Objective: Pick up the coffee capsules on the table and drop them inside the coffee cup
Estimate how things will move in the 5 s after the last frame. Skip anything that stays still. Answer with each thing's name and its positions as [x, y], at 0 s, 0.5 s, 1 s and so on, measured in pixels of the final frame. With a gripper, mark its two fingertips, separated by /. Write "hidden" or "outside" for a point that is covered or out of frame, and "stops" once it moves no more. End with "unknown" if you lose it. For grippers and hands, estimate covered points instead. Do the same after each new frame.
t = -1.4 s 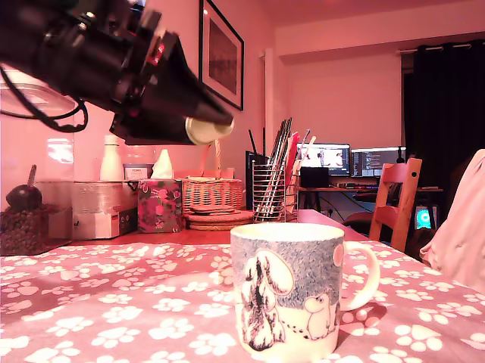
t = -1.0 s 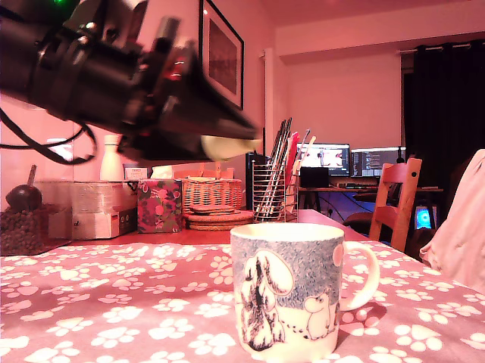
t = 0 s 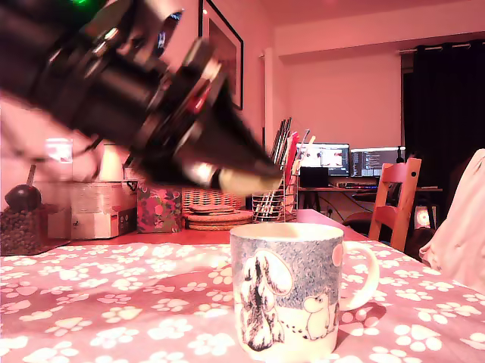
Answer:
pale green coffee capsule: [249, 178] [268, 157] [274, 185] [273, 208] [272, 209] hidden hidden hidden hidden hidden hidden
gripper: [250, 187]/[279, 172] [273, 172]/[303, 157] [272, 207]/[304, 195] [273, 220]/[306, 209] [263, 230]/[305, 217] [258, 232]/[312, 216] [277, 205]/[308, 194] [290, 177]/[290, 176] [245, 143]/[245, 143] [178, 132]/[178, 132] [86, 127]/[86, 127]

